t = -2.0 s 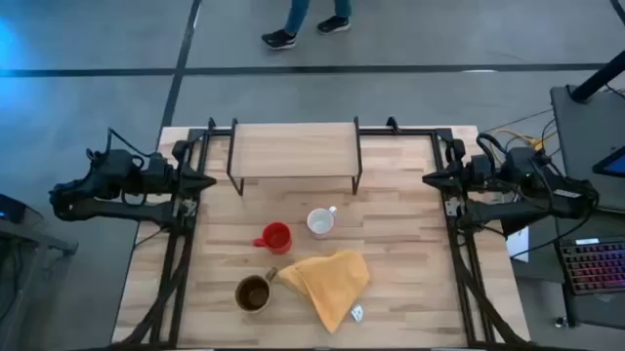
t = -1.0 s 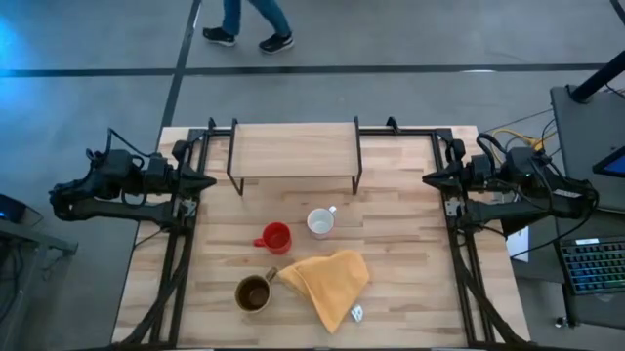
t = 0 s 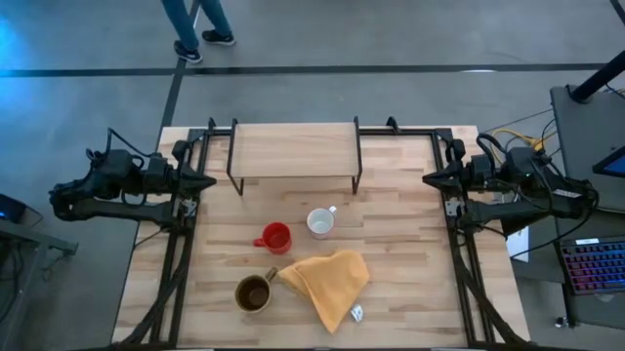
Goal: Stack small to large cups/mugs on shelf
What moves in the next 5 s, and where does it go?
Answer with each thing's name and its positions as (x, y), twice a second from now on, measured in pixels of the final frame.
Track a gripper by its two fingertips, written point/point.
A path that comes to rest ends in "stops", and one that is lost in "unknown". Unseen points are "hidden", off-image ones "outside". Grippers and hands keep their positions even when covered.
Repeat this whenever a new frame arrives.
robot's left gripper: (227, 182)/(227, 182) (227, 172)/(227, 172) (204, 110)/(204, 110) (215, 119)/(215, 119) (254, 178)/(254, 178) (253, 193)/(253, 193) (241, 243)/(241, 243) (245, 267)/(245, 267) (242, 266)/(243, 269) (248, 262)/(250, 268) (247, 276)/(250, 283)
robot's right gripper: (421, 179)/(421, 178) (425, 168)/(425, 167) (428, 155)/(427, 153) (415, 156)/(415, 155) (407, 148)/(407, 147) (358, 158)/(359, 154) (358, 159)/(363, 149) (356, 157)/(362, 144) (359, 160)/(366, 147) (365, 157)/(372, 144) (370, 157)/(376, 143)

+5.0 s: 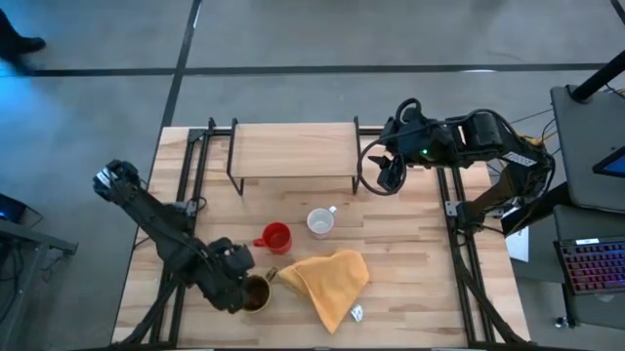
large olive mug: (255, 292) (255, 292) (255, 295) (254, 295) (253, 295) (252, 294) (254, 292) (254, 274) (252, 242) (254, 201) (253, 161)
robot's left gripper: (247, 276)/(250, 283) (244, 281)/(247, 288) (244, 274)/(246, 281) (244, 276)/(247, 283) (246, 277)/(249, 284) (246, 277)/(248, 282) (249, 279)/(249, 280) (246, 264)/(246, 265) (244, 229)/(244, 230) (239, 186)/(240, 187) (243, 143)/(244, 143)

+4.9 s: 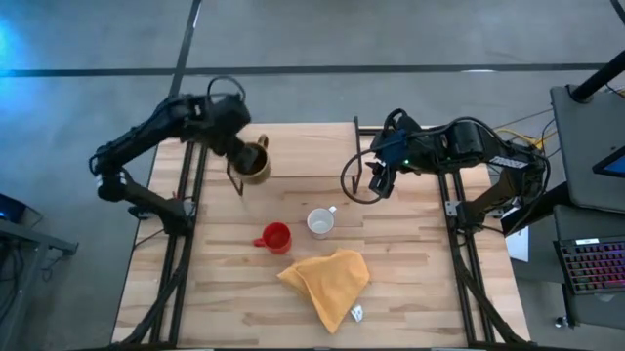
large olive mug: (253, 163) (254, 154) (254, 146) stops
robot's left gripper: (240, 151)/(241, 151) (243, 131)/(244, 132) (240, 123)/(241, 124) (243, 126)/(244, 126) (244, 128)/(246, 130) (241, 130)/(244, 131) (239, 141)/(242, 143) (258, 208)/(261, 210) (263, 223)/(269, 228) (270, 226)/(276, 231) (297, 210)/(303, 215)

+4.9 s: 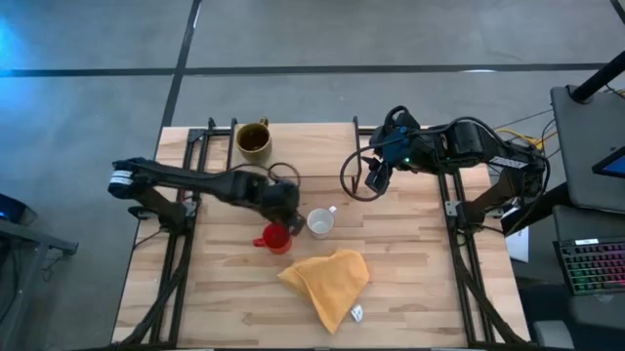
white patterned mug: (320, 222) (320, 222) (322, 222) (322, 223) (321, 223) (315, 190) (309, 157) (300, 142) (293, 141) stops
robot's left gripper: (290, 213)/(296, 218) (304, 209)/(310, 215) (309, 211)/(315, 216) (310, 211)/(315, 217) (312, 210)/(312, 210) (310, 191)/(310, 191) (294, 139)/(294, 139) (284, 134)/(284, 134) stops

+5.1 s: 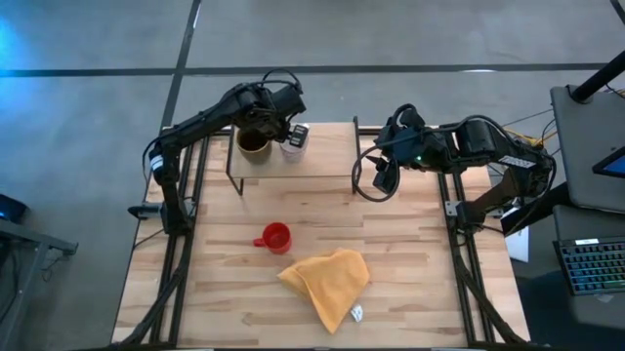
robot's left gripper: (281, 133)/(281, 133) (285, 136)/(285, 136) (285, 135)/(285, 135) (284, 134)/(285, 134) (283, 132)/(285, 133) (276, 130)/(278, 131) (252, 197)/(254, 197) (259, 249)/(261, 249) (256, 254)/(257, 254) (252, 232)/(254, 232) (267, 217)/(268, 217)

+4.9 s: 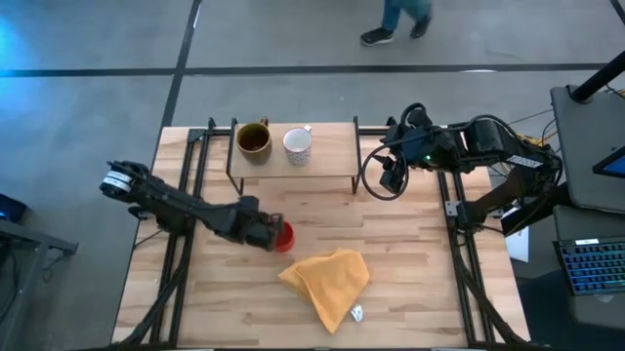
small red mug: (279, 236) (280, 236) (280, 235) (280, 235) (280, 235) (280, 235) (282, 234) (284, 234) (296, 234) (314, 234) (318, 235)
robot's left gripper: (265, 219)/(266, 218) (268, 211)/(270, 211) (268, 216)/(269, 216) (263, 232)/(270, 232) (258, 237)/(268, 237) (262, 237)/(271, 237) (271, 232)/(275, 232) (261, 230)/(267, 230) (272, 238)/(278, 239) (295, 225)/(301, 226) (261, 212)/(267, 214)
robot's right gripper: (374, 155)/(380, 142) (374, 155)/(380, 142) (374, 155)/(381, 141) (378, 149)/(385, 136) (379, 147)/(386, 134) (379, 147)/(386, 133) (380, 147)/(387, 134) (381, 155)/(388, 142) (381, 152)/(388, 140) (384, 154)/(392, 142) (389, 199)/(397, 192)

